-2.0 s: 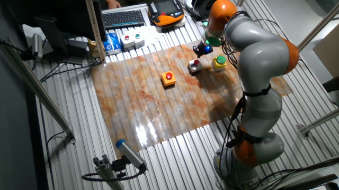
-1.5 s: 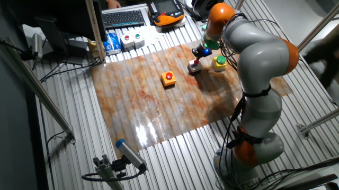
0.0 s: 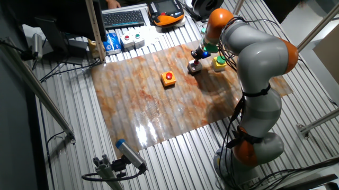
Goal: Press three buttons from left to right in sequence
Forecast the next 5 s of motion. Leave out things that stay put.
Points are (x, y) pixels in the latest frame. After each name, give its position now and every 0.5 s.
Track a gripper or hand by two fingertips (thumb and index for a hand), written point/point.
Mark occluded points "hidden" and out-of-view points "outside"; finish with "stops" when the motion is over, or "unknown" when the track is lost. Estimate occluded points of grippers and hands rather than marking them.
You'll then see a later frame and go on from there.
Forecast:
gripper: (195, 60)/(195, 60) (196, 59)/(196, 59) (194, 55)/(194, 55) (188, 56)/(188, 56) (182, 60)/(182, 60) (180, 62)/(180, 62) (180, 64)/(180, 64) (179, 64)/(179, 64) stops

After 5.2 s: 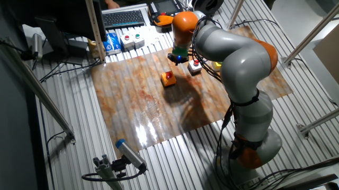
gripper: (176, 64)/(176, 64) (176, 64)/(176, 64) (176, 64)/(176, 64) (176, 64)/(176, 64) (175, 67)/(175, 67) (175, 70)/(175, 70) (172, 73)/(172, 73) (171, 75)/(171, 75) stops

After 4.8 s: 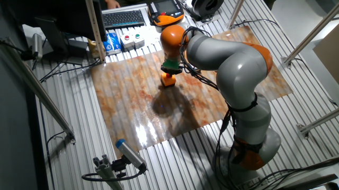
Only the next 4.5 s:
human hand: (120, 7)/(116, 8) (120, 7)/(116, 8) (120, 7)/(116, 8) (119, 7)/(116, 8) (119, 7)/(115, 8) (119, 7)/(115, 8) (119, 7)/(115, 8) (123, 8)/(121, 10) (128, 8)/(128, 12) (132, 9)/(133, 14)
gripper: (170, 75)/(170, 75) (170, 75)/(170, 75) (169, 74)/(169, 74) (169, 74)/(169, 74) (169, 74)/(169, 74) (171, 71)/(171, 71) (175, 69)/(175, 69) (179, 70)/(179, 70) stops

